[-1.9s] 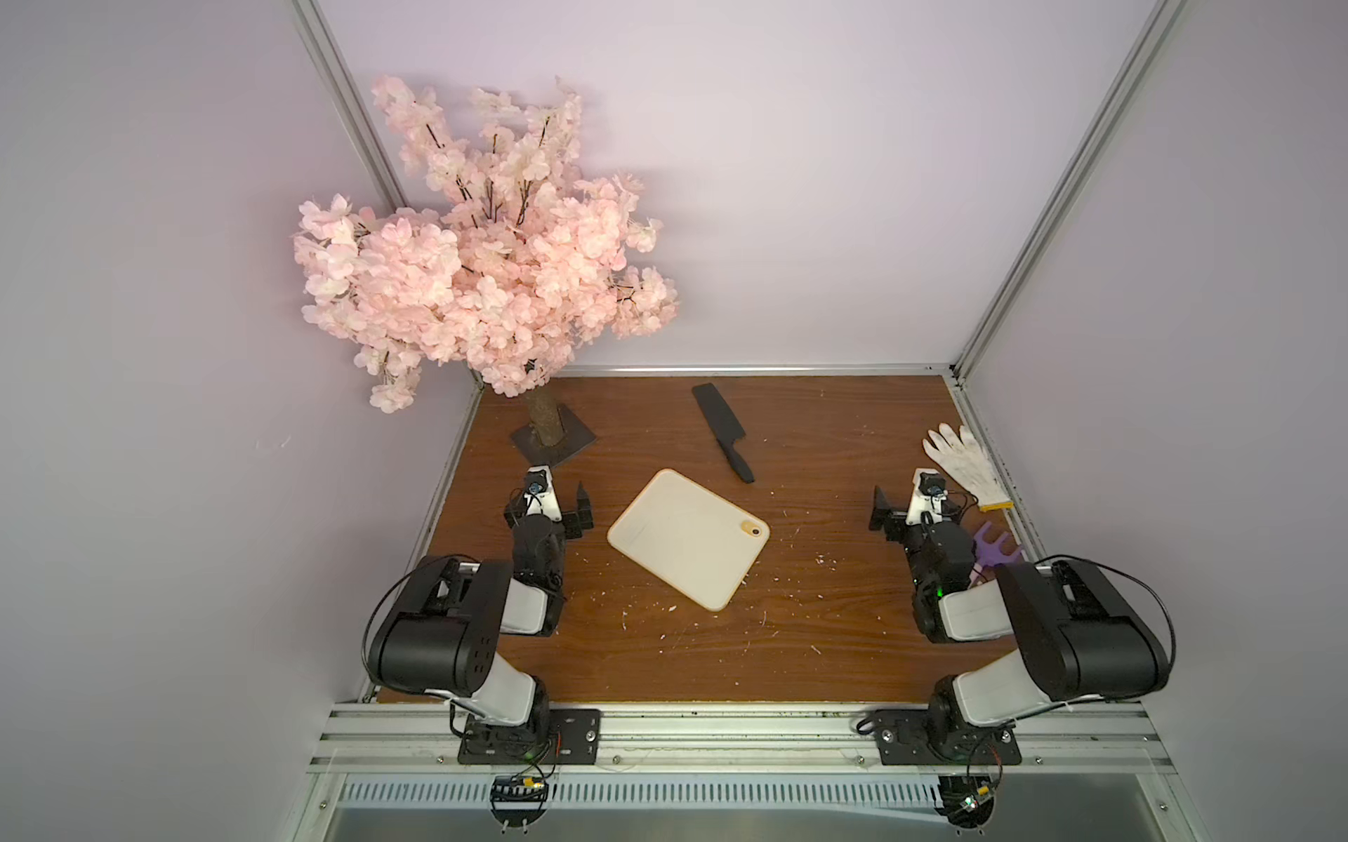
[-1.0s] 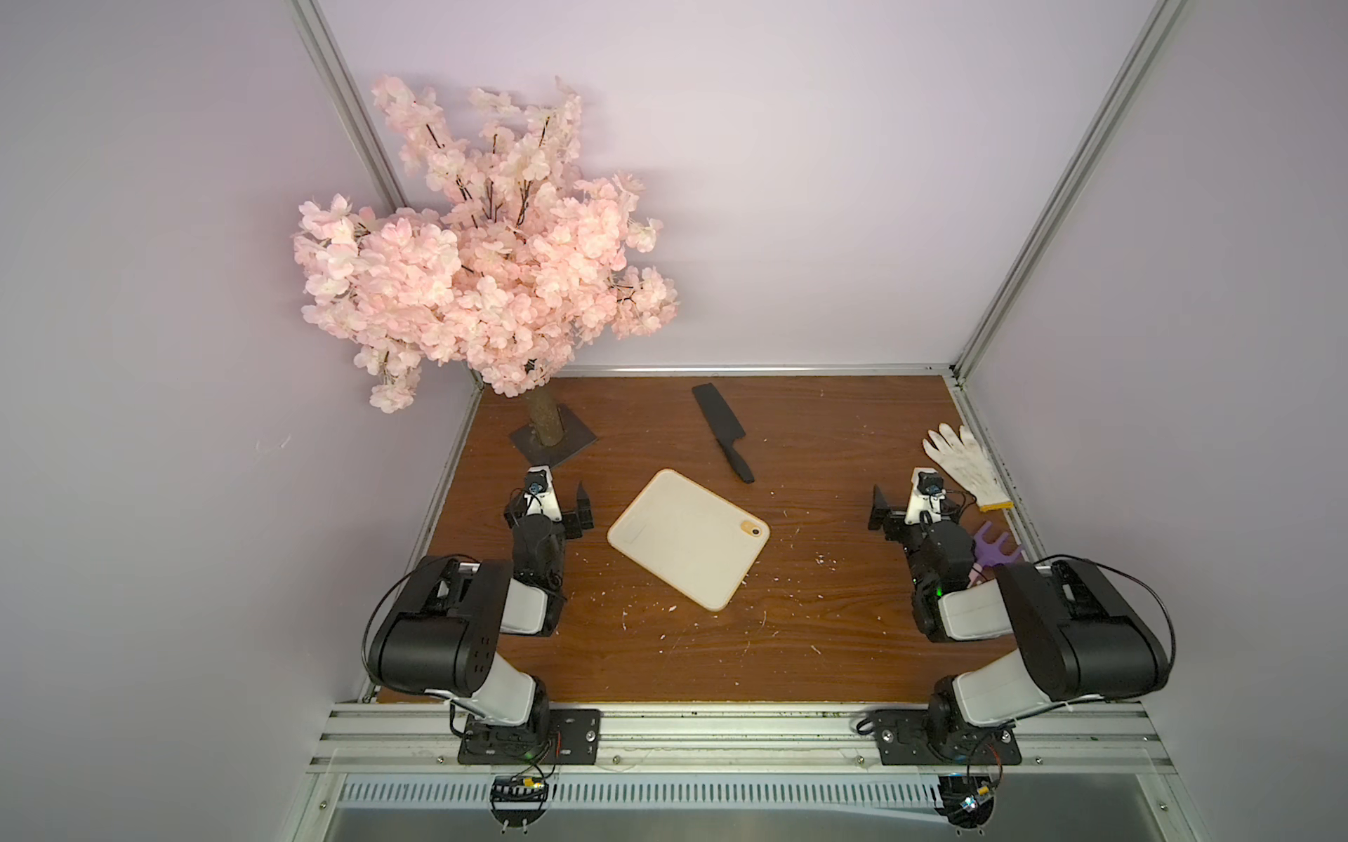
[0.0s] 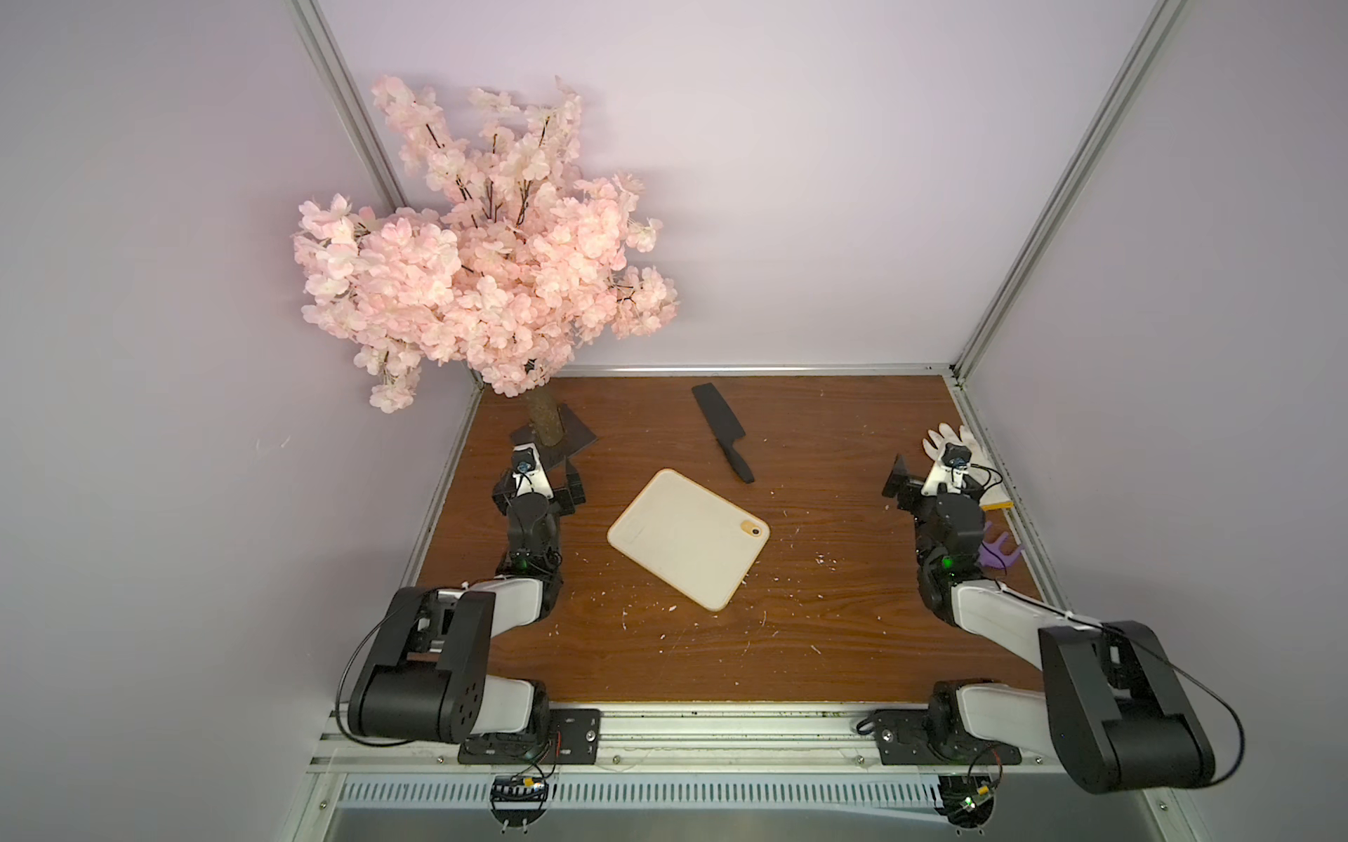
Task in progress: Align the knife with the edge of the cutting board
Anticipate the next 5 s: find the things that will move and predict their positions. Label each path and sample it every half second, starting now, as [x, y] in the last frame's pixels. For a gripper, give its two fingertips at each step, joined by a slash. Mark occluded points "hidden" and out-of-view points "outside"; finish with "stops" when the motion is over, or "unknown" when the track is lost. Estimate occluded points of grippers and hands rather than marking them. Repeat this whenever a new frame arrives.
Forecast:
robot's left gripper: [515, 469]/[566, 459] [545, 415]/[595, 401] [582, 450]/[627, 437] [602, 487]/[643, 472] [619, 497]/[661, 485] [619, 506]/[661, 494] [615, 505]/[658, 493] [615, 504]/[658, 492] [621, 520]/[665, 508] [631, 540]/[676, 531] [639, 558]/[686, 548]
robot's right gripper: [905, 456]/[960, 467] [894, 447]/[943, 461] [807, 485]/[846, 492] [748, 562]/[790, 565] [743, 565]/[783, 570] [740, 573]/[778, 577] [738, 572]/[775, 577] [733, 571]/[770, 576] [725, 564]/[762, 568] [736, 549]/[771, 556] [744, 538]/[779, 544]

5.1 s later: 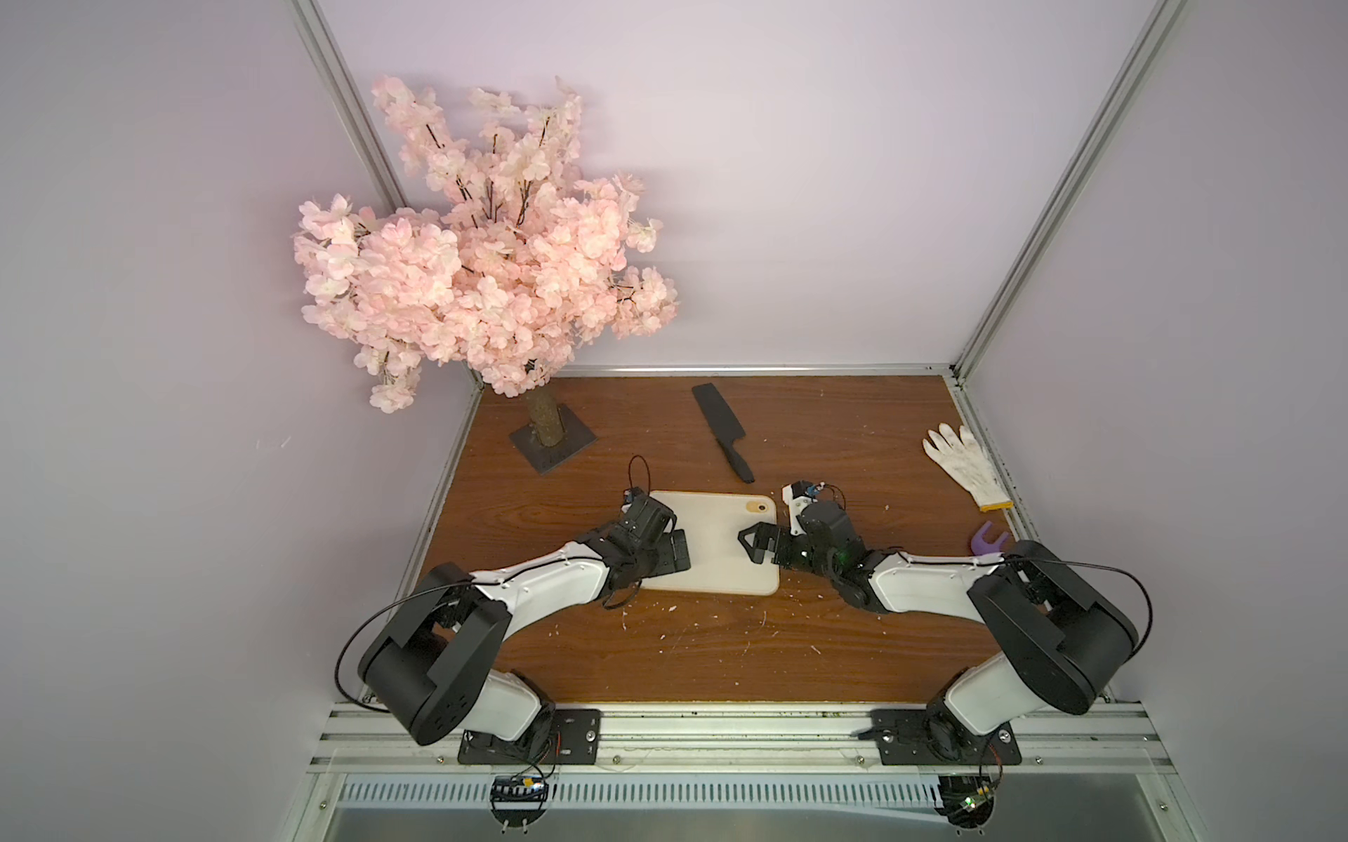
white cutting board: [710, 543] [722, 547] [733, 547] stops
robot's left gripper: [640, 561]/[687, 552] [653, 567]/[701, 560] [665, 572]/[713, 566] [668, 571]/[716, 565] [670, 569]/[718, 563] [670, 569]/[718, 563] [671, 570]/[719, 564] [671, 571]/[719, 565] [670, 575]/[719, 570] [667, 558]/[716, 552] [671, 574]/[718, 568]
robot's right gripper: [744, 539]/[780, 544] [754, 546]/[792, 550] [765, 537]/[802, 543] [766, 533]/[803, 538] [770, 537]/[807, 543] [770, 537]/[807, 543] [771, 538]/[808, 544] [771, 540]/[809, 546] [768, 535]/[808, 541] stops

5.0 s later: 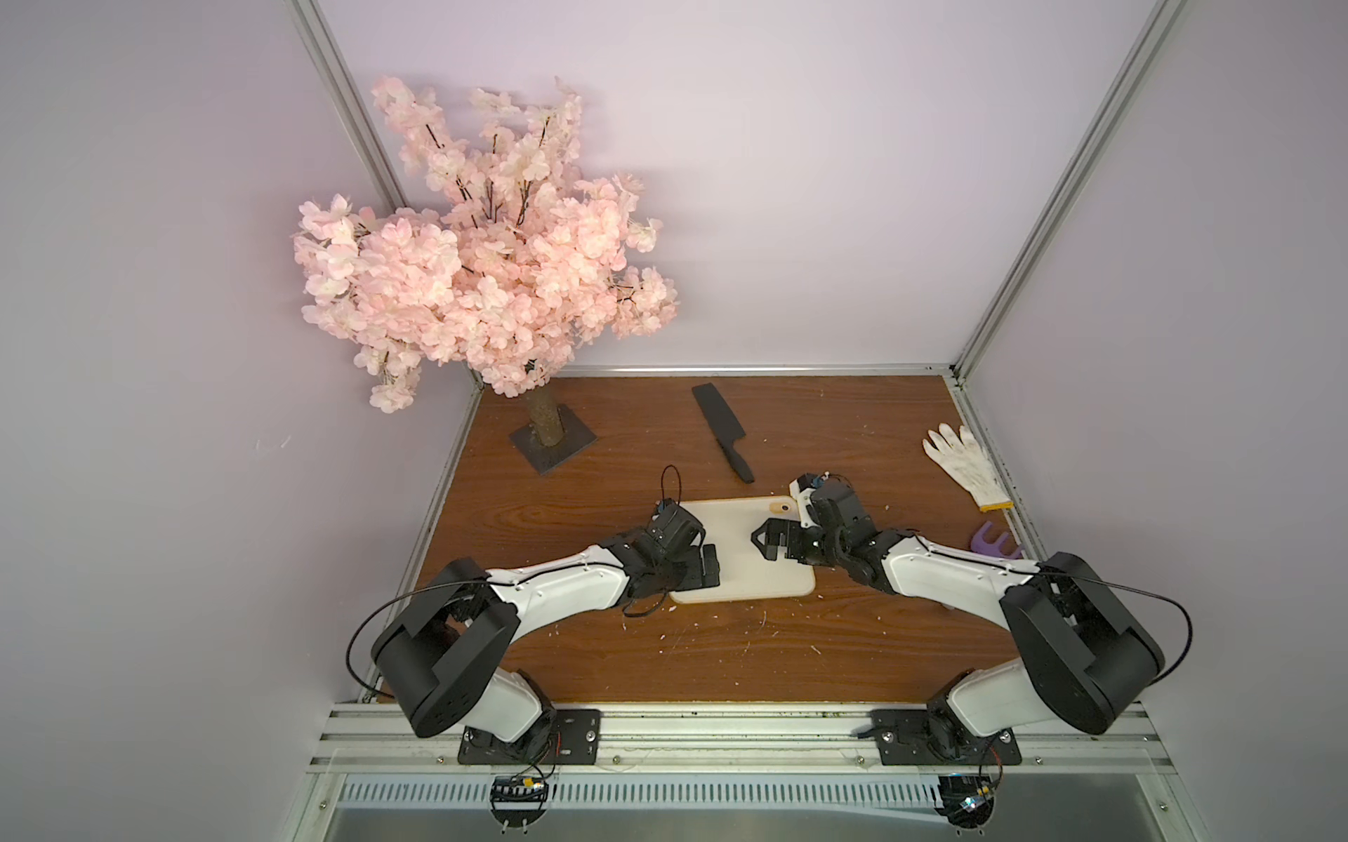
robot's left gripper: [671, 574]/[718, 568] [663, 567]/[712, 563] [651, 552]/[701, 548] [650, 439]/[701, 432] [648, 432]/[698, 428] [625, 416]/[678, 406] [620, 415]/[674, 404] stops
robot's right gripper: [759, 537]/[798, 541] [761, 541]/[800, 545] [761, 539]/[799, 543] [780, 547]/[820, 551] [784, 557]/[825, 561] [778, 562]/[820, 564] [774, 565]/[816, 566] [772, 568]/[815, 569] [770, 572]/[813, 573] [763, 545]/[809, 541] [719, 488]/[760, 470]

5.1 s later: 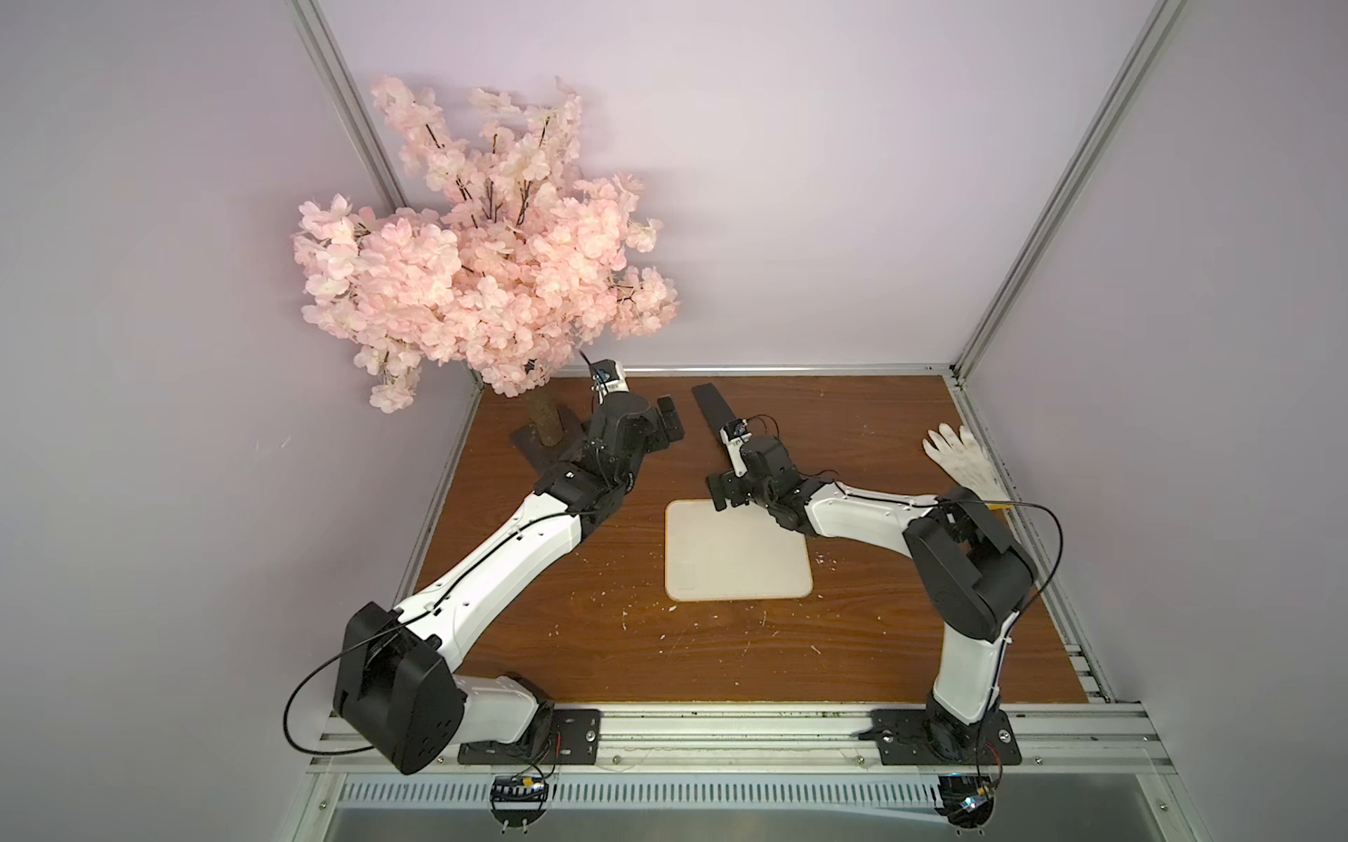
black knife: [722, 427] [722, 427] [722, 427] [722, 427] [722, 427] [735, 431] [749, 435] [760, 460] [767, 484] stops
robot's right gripper: [717, 480]/[758, 463] [731, 467]/[760, 455] [731, 463]/[755, 453] [734, 461]/[753, 453] [739, 459]/[750, 454] [747, 454]/[759, 448] [760, 467]/[773, 461] [767, 491]/[781, 485] [778, 503]/[779, 503] [771, 509]/[796, 502] [766, 525]/[792, 516]

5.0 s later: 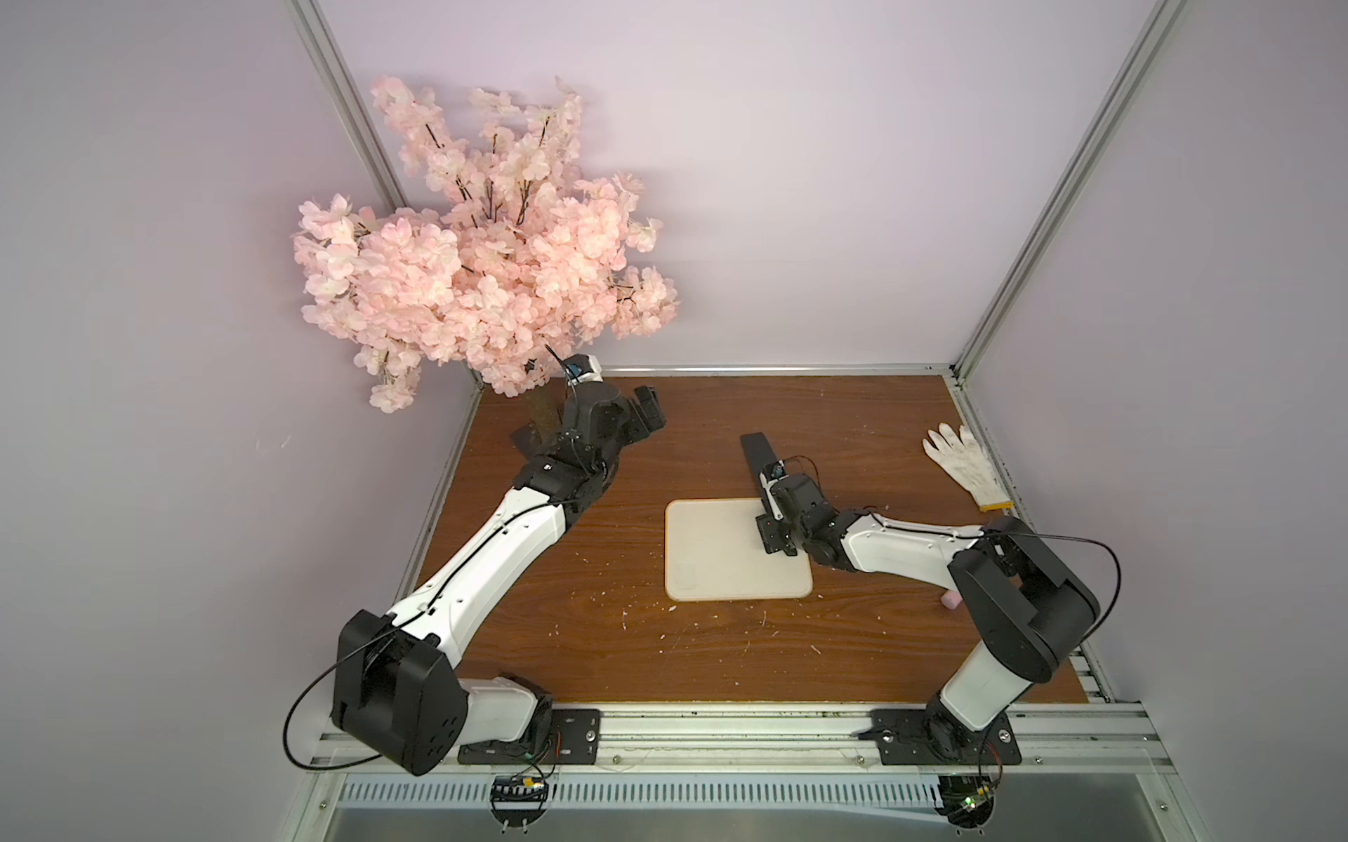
black knife: [767, 484] [767, 484] [768, 487] [771, 492] [773, 497] [773, 497] [773, 497] [774, 497] [781, 501] [782, 511] [784, 522]
robot's right gripper: [766, 525]/[792, 516] [768, 525]/[790, 516] [772, 521]/[784, 517] [781, 519]/[793, 514] [786, 524]/[786, 523] [782, 537]/[805, 530] [776, 543]/[800, 535] [782, 541]/[794, 537] [786, 533]/[800, 529] [784, 550]/[798, 546] [784, 570]/[798, 567]

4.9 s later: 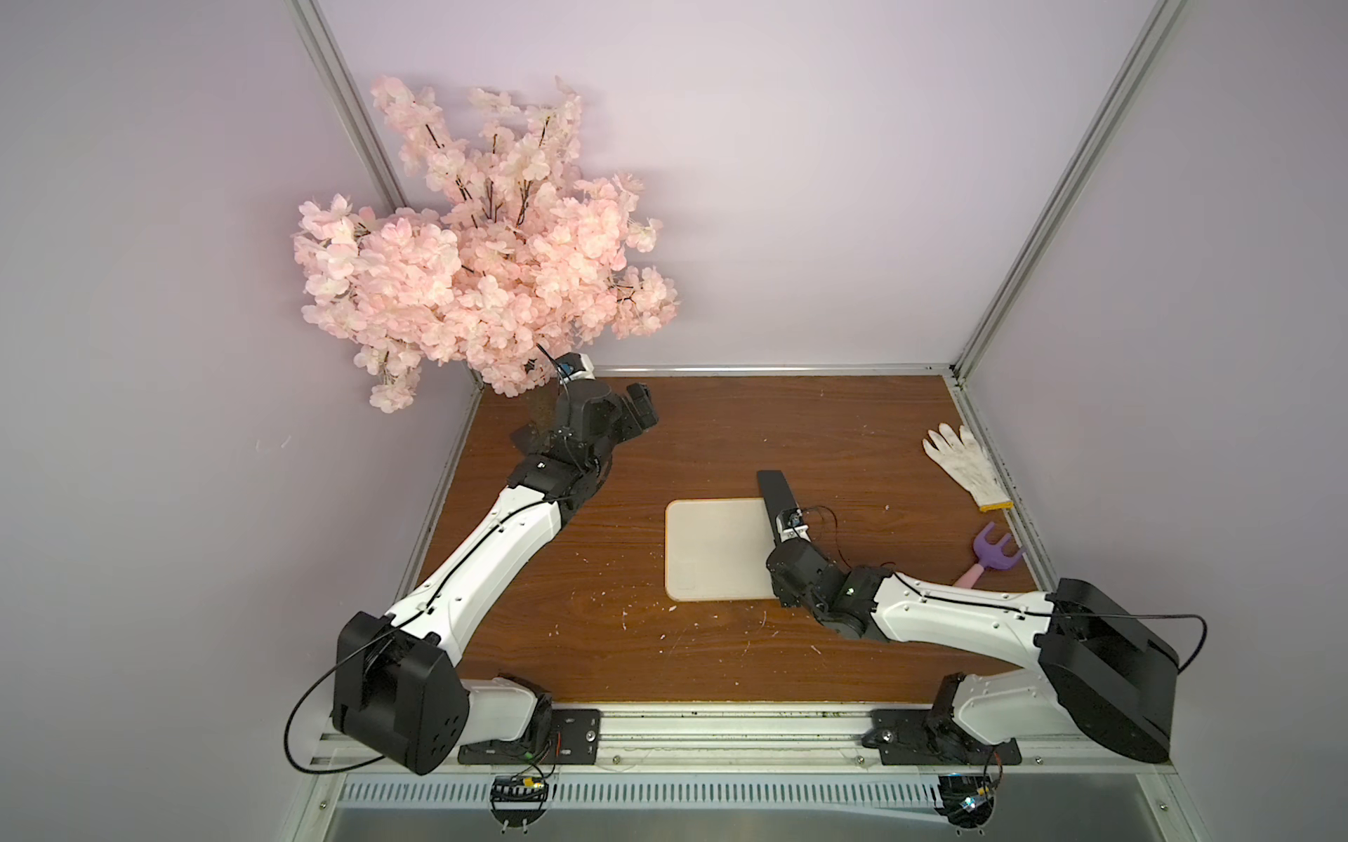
robot's right gripper: [783, 569]/[798, 566] [779, 577]/[794, 574] [778, 576]/[792, 573] [776, 577]/[791, 574] [773, 587]/[788, 584] [771, 597]/[786, 594] [765, 604]/[791, 599] [767, 608]/[787, 604] stops

